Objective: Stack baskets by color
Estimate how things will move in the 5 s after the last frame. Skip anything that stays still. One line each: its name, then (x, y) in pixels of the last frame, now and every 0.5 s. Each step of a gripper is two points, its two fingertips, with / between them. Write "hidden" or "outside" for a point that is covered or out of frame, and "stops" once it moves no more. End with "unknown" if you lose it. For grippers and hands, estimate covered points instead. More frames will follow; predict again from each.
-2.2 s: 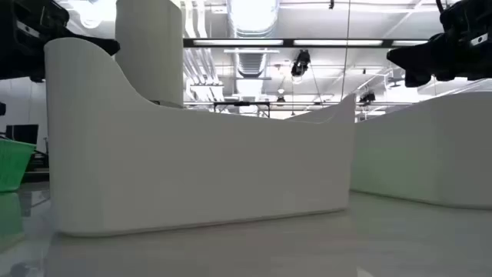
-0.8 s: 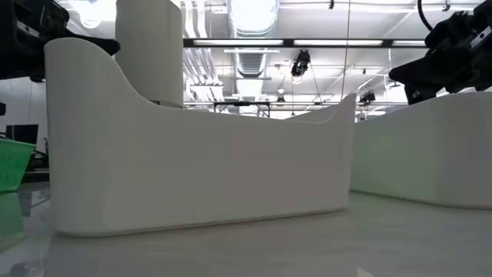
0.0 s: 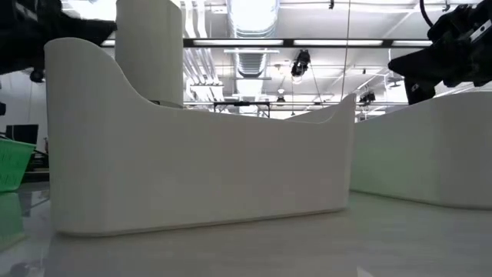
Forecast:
robot's left gripper: (114, 26)/(114, 26) outside outside outside outside outside outside outside outside outside outside
robot's right gripper: (388, 82)/(388, 83) (375, 71)/(374, 72) (353, 72)/(353, 72) (324, 31)/(324, 32) (286, 63)/(286, 63) (249, 79)/(249, 79) (236, 83)/(236, 83) (238, 95)/(237, 95) (241, 106)/(235, 100) (237, 115)/(230, 110) (237, 115)/(229, 109)

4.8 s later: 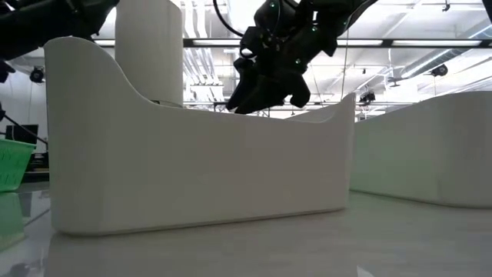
green plastic basket: hidden hidden hidden hidden hidden hidden (237, 115) (263, 99) (268, 106) (261, 114) (261, 118)
robot's right gripper: (236, 113)/(228, 108) (239, 124)/(230, 119) (243, 131)/(231, 122) (265, 152)/(250, 143) (261, 166)/(254, 162) (248, 146)/(247, 146) (244, 112)/(244, 112) (265, 99)/(265, 99) (268, 108)/(268, 108) (256, 117)/(256, 117) (256, 119)/(256, 119)

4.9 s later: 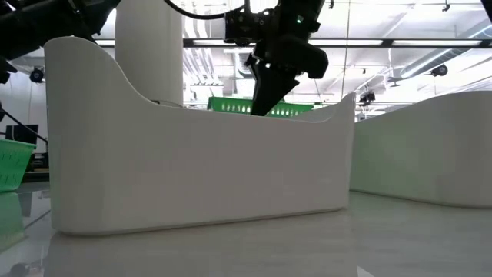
robot's left gripper: outside outside outside (124, 0)/(124, 0) (125, 0)/(125, 0) (125, 0)/(125, 0) (125, 0)/(125, 0) (141, 4)/(141, 4) outside outside (166, 82)/(166, 82)
robot's right gripper: (255, 120)/(255, 120) (268, 118)/(267, 118) (265, 118)/(262, 118) (273, 109)/(268, 108) (252, 136)/(252, 136) (247, 155)/(247, 155) (249, 148)/(249, 148) (265, 104)/(265, 104) (295, 70)/(295, 70) (316, 53)/(316, 53) (317, 52)/(317, 52)

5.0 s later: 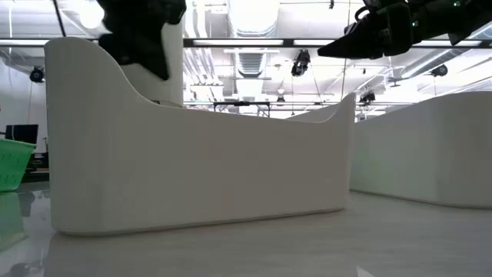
blue plastic basket: hidden hidden hidden hidden hidden (234, 32) (262, 78) (278, 107) (279, 117) hidden hidden
robot's left gripper: (166, 82)/(166, 82) (161, 117)/(161, 117) (154, 149)/(166, 146) (159, 167)/(170, 165) (161, 159)/(162, 159) (221, 26)/(221, 26) (272, 70)/(272, 70) (284, 111)/(284, 111) (282, 112)/(283, 112) (276, 115)/(283, 114) (282, 88)/(288, 87)
robot's right gripper: (317, 52)/(317, 52) (317, 52)/(317, 52) (317, 53)/(317, 53) (317, 53)/(317, 53) (317, 54)/(317, 54) (318, 55)/(318, 55) (327, 48)/(327, 48) (330, 48)/(330, 48) (330, 47)/(330, 47) (330, 47)/(330, 47) (330, 53)/(330, 53)

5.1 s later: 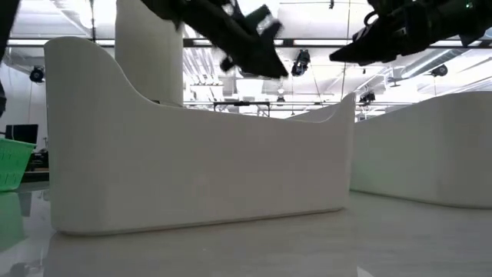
robot's left gripper: (280, 72)/(286, 70) outside outside outside outside outside outside outside outside outside outside
robot's right gripper: (329, 58)/(329, 58) (306, 80)/(306, 80) (277, 93)/(277, 93) (279, 111)/(280, 113) (265, 132)/(267, 134) (266, 131)/(266, 131) (267, 116)/(267, 116) (272, 137)/(272, 137) (272, 132)/(273, 131) (297, 118)/(299, 120) (345, 85)/(343, 93)

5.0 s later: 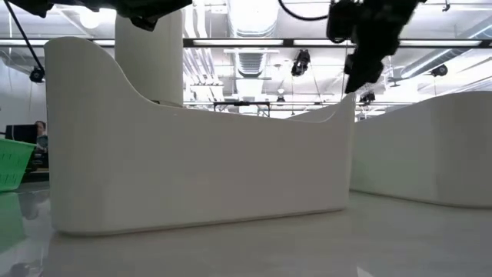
white plastic bin: (427, 149) (427, 149) (427, 149) (427, 149) (427, 149) (425, 149) (420, 98) (431, 59) (452, 73) (457, 103) (455, 125)
robot's right gripper: (349, 84)/(346, 92) (388, 57)/(383, 69) (488, 32)/(467, 53) outside outside/(466, 108) (471, 109)/(470, 109) (460, 38)/(460, 38) outside outside outside outside

